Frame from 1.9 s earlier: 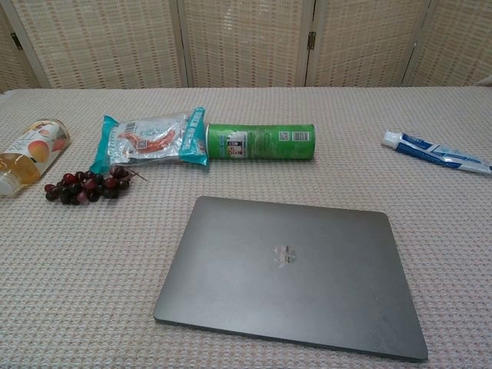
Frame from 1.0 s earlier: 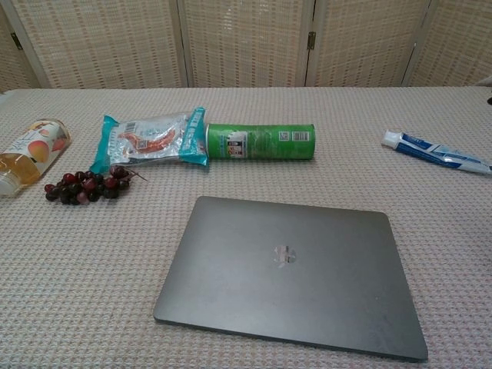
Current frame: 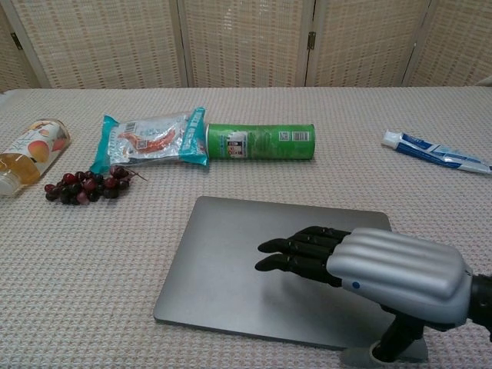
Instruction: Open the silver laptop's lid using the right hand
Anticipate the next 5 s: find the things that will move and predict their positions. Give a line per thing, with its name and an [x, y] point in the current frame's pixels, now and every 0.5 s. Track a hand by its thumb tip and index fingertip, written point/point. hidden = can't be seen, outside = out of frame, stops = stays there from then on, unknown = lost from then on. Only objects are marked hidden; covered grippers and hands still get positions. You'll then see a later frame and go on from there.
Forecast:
silver laptop: [288, 271] [288, 271] [291, 252] [290, 247] [288, 244] [285, 241] [283, 238] [279, 230] [274, 220] [269, 208] [261, 202]
right robot hand: [342, 357]/[256, 268] [337, 357]/[253, 273] [349, 319]/[278, 240] [333, 311]/[261, 234] [318, 304]/[246, 230] [305, 303]/[236, 230] [295, 300]/[226, 229] [282, 286]/[220, 228] [272, 256]/[213, 212] [264, 212]/[208, 173] [252, 188]/[198, 149]
left robot hand: outside outside outside outside outside outside outside outside outside [25, 250]/[78, 203] [97, 247]/[147, 211]

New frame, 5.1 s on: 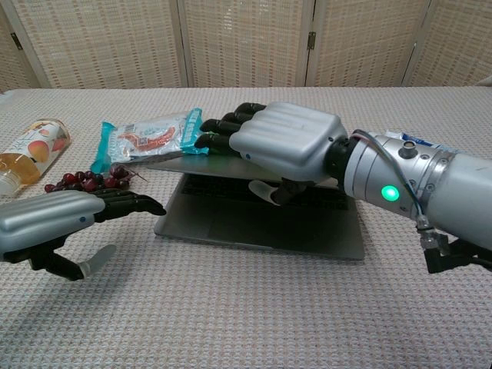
silver laptop: [260, 201] [258, 200] [259, 198] [259, 198] [264, 171] [268, 154] [268, 148] stops
right robot hand: [250, 184]/[195, 145] [249, 185]/[195, 147] [252, 190]/[200, 153] [254, 190]/[204, 153] [266, 118]/[224, 78] [280, 75]/[246, 36] [293, 55]/[267, 19] [314, 49]/[291, 13] [345, 37]/[323, 6] [374, 25]/[354, 0] outside
left robot hand: [115, 247]/[165, 213] [151, 253]/[199, 227] [158, 254]/[202, 230] [158, 254]/[203, 230] [158, 256]/[204, 232] [159, 259]/[204, 235] [157, 260]/[204, 236] [154, 261]/[202, 236] [148, 244]/[196, 217] [102, 191]/[151, 157] [48, 145]/[98, 108]

